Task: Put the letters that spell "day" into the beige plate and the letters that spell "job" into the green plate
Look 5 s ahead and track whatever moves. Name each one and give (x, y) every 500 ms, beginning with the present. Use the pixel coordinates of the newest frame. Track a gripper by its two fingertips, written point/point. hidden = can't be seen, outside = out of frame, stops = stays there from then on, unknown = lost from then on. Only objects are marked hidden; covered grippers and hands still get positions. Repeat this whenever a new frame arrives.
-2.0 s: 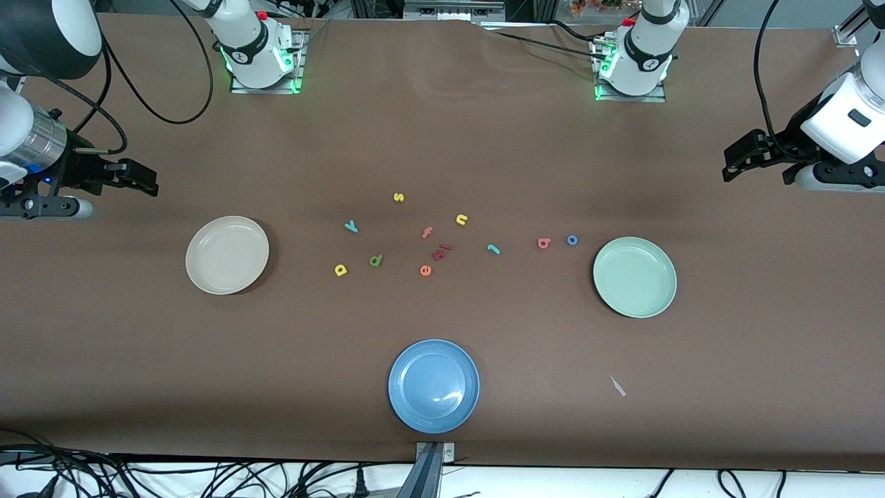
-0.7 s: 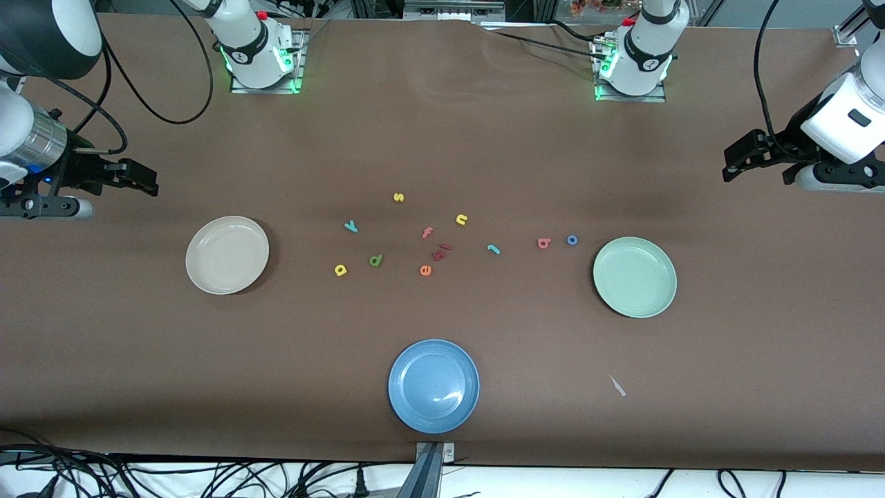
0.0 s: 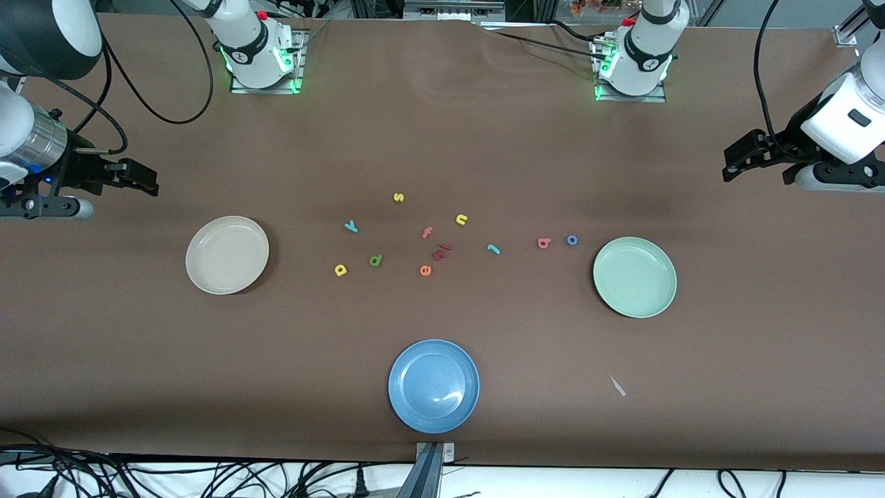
robot's left gripper: (725, 177)/(780, 179) (725, 177)/(780, 179) (725, 177)/(780, 179) (725, 177)/(780, 179) (725, 177)/(780, 179) (725, 177)/(780, 179) (725, 177)/(780, 179) (724, 176)/(778, 179) (713, 175)/(768, 179) (672, 188)/(723, 195) (604, 206)/(648, 218)
robot's right gripper: (104, 190)/(154, 191) (104, 190)/(154, 191) (104, 190)/(154, 191) (104, 190)/(154, 191) (113, 191)/(164, 191) (188, 204)/(235, 198) (273, 226)/(314, 219) (313, 228)/(348, 217) (324, 236)/(354, 217) (338, 238)/(362, 218) (348, 234)/(363, 221)

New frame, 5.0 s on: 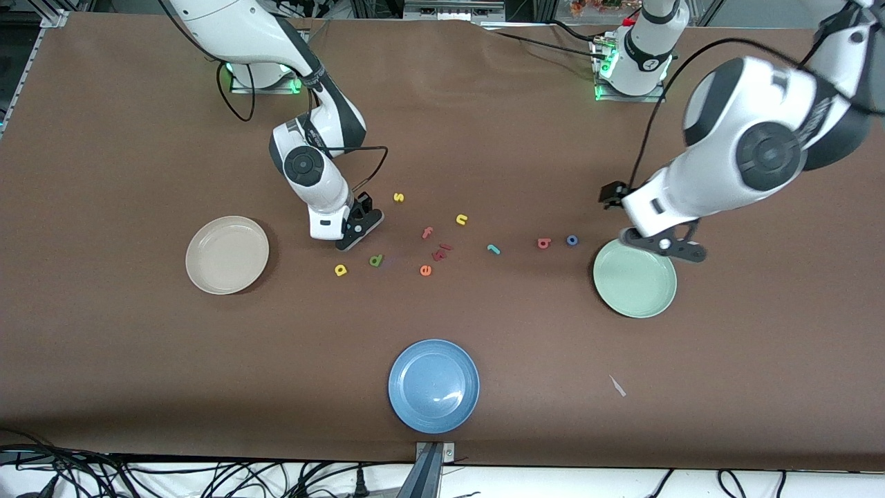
robot's left gripper: (606, 206)/(650, 218) (557, 230)/(596, 243) (532, 229)/(567, 240) (527, 235)/(557, 244) (530, 240)/(551, 246) (534, 242)/(547, 246) (537, 244)/(547, 247) (577, 253)/(588, 257) (623, 261)/(633, 266) (625, 259)/(635, 263) (621, 259)/(642, 268)
robot's right gripper: (348, 234)/(363, 221) (348, 234)/(361, 222) (350, 232)/(355, 228) (349, 230)/(353, 226) (294, 242)/(298, 239) (235, 253)/(240, 251) (222, 267)/(238, 261) (233, 270)/(268, 255) (276, 270)/(312, 255) (305, 273)/(339, 259) (321, 269)/(355, 255)

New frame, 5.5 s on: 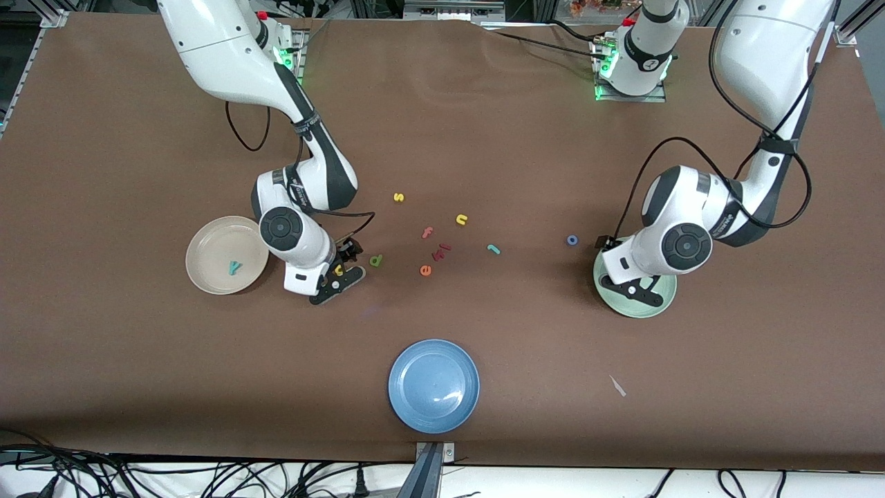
yellow letter a: (340, 270) (340, 270) (340, 270) hidden hidden hidden (249, 264) hidden (249, 264) stops
robot's left gripper: (604, 247)/(640, 260) (575, 237)/(613, 240) (556, 236)/(590, 223) (557, 244)/(581, 217) (551, 251)/(566, 223) (565, 253)/(578, 225) (560, 256)/(569, 225) (559, 248)/(565, 226) (564, 249)/(570, 229) (564, 245)/(568, 233) (564, 244)/(567, 235)
robot's right gripper: (322, 278)/(352, 259) (330, 278)/(352, 263) (333, 276)/(345, 268) (334, 275)/(343, 268) (279, 275)/(288, 269) (253, 262)/(263, 257) (232, 264)/(251, 255) (252, 271)/(285, 260) (306, 264)/(342, 264) (352, 257)/(385, 266) (360, 255)/(392, 266)

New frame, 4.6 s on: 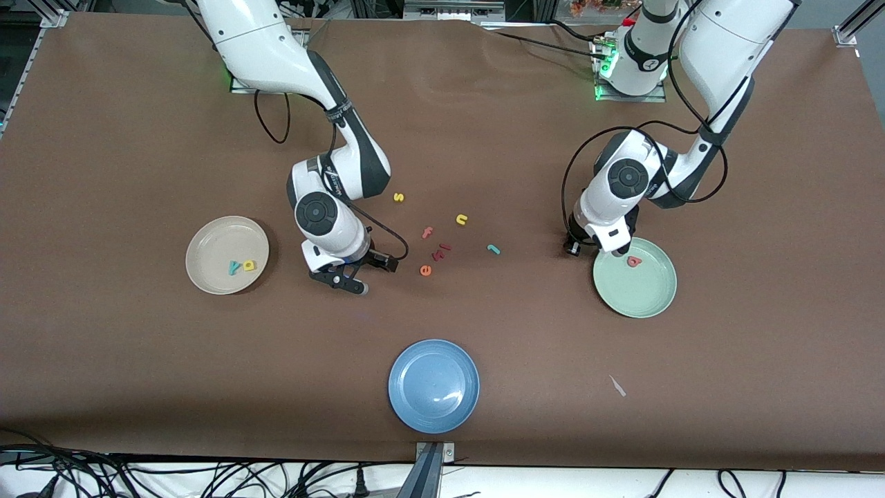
green letter d: hidden hidden (376, 260) hidden hidden hidden hidden hidden hidden hidden (241, 252)
robot's left gripper: (564, 245)/(567, 234) (563, 244)/(566, 235) (569, 250)/(573, 240) (613, 262)/(618, 253) (606, 271)/(617, 255) (572, 279)/(596, 250) (495, 243)/(521, 217) (476, 243)/(499, 215) (475, 242)/(490, 221) (489, 251)/(500, 234) (487, 254)/(497, 237)
robot's right gripper: (355, 256)/(388, 267) (363, 255)/(392, 265) (375, 259)/(384, 261) (363, 260)/(373, 262) (306, 260)/(316, 259) (249, 243)/(259, 241) (222, 251)/(244, 246) (220, 254)/(258, 245) (241, 242)/(282, 237) (216, 220)/(264, 215) (96, 174)/(152, 178)

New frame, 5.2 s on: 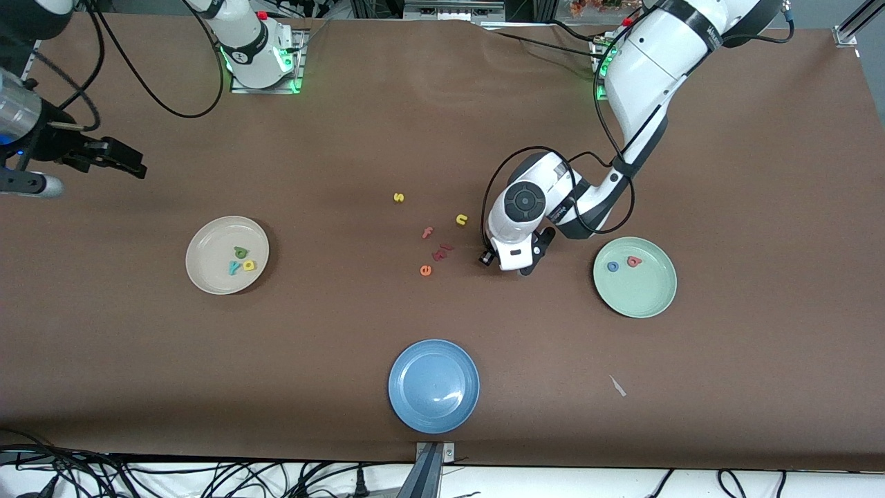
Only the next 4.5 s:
robot's left gripper: (488, 252)/(494, 243) (489, 251)/(492, 247) (493, 255)/(496, 250) (553, 259)/(558, 255) (618, 262)/(623, 260) (625, 259)/(631, 257) (619, 274)/(649, 262) (643, 282)/(682, 266) (681, 260)/(732, 256) (722, 210)/(776, 213)

